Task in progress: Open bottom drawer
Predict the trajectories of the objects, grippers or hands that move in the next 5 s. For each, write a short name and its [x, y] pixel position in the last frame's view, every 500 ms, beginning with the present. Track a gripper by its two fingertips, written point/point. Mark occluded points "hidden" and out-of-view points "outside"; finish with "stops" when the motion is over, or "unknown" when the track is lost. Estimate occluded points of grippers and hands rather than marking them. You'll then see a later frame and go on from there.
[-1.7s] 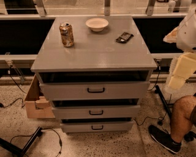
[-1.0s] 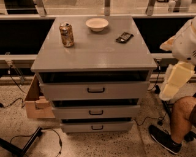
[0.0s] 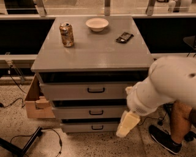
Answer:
white robot gripper with yellow fingers: [120, 135]/[126, 90] [115, 141]/[121, 98] [109, 146]/[116, 106] [105, 151]/[112, 114] [104, 155]/[111, 121] [106, 156]/[112, 124] [107, 156]/[113, 125] [108, 155]/[114, 124] [111, 151]/[117, 122] [113, 147]/[120, 119] [115, 146]/[121, 119]

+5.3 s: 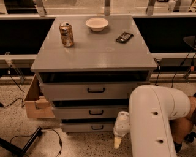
white robot gripper with yellow fingers: [116, 148]/[122, 121] [116, 147]/[122, 121] [115, 146]/[121, 120] [114, 145]/[120, 119] [113, 143]/[120, 118] [112, 140]/[119, 118] [113, 135]/[118, 121] [114, 132]/[118, 126] [115, 132]/[118, 128] [115, 138]/[120, 121] [114, 143]/[120, 119]

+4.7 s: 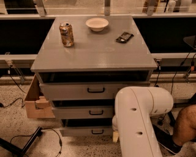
gray drawer with black handle: [97, 128] [97, 128] [97, 130] [97, 133] [97, 136] [97, 134] [97, 132] [97, 132] [97, 132] [97, 135] [97, 140]
white robot gripper with yellow fingers: [115, 141]/[120, 119] [114, 143]/[120, 120] [115, 145]/[120, 125] [116, 146]/[120, 132] [118, 147]/[120, 140] [117, 150]/[121, 134] [116, 154]/[122, 128] [116, 154]/[122, 129] [116, 156]/[122, 131] [117, 154]/[121, 138] [118, 156]/[121, 145]

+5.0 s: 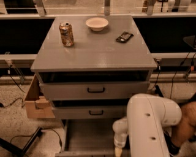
white robot gripper with yellow fingers: [118, 156]/[121, 145] [118, 155]/[120, 147] [118, 155]/[120, 150] [119, 156]/[121, 153] [121, 156]/[123, 154] outside outside outside outside [124, 156]/[127, 154] [123, 153]/[126, 148]

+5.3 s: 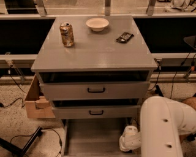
gray drawer with black handle: [97, 142] [97, 142] [97, 142] [97, 142] [97, 143] [97, 143] [97, 143] [98, 145] stops
white robot gripper with yellow fingers: [124, 152]/[126, 148] [124, 153]/[127, 150] [124, 155]/[127, 153] [124, 156]/[127, 153] [124, 156]/[127, 154] [124, 156]/[127, 154] [124, 156]/[127, 154] outside outside outside outside

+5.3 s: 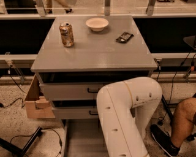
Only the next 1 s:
white robot gripper with yellow fingers: [132, 151]/[135, 148] [141, 138]/[143, 135] outside

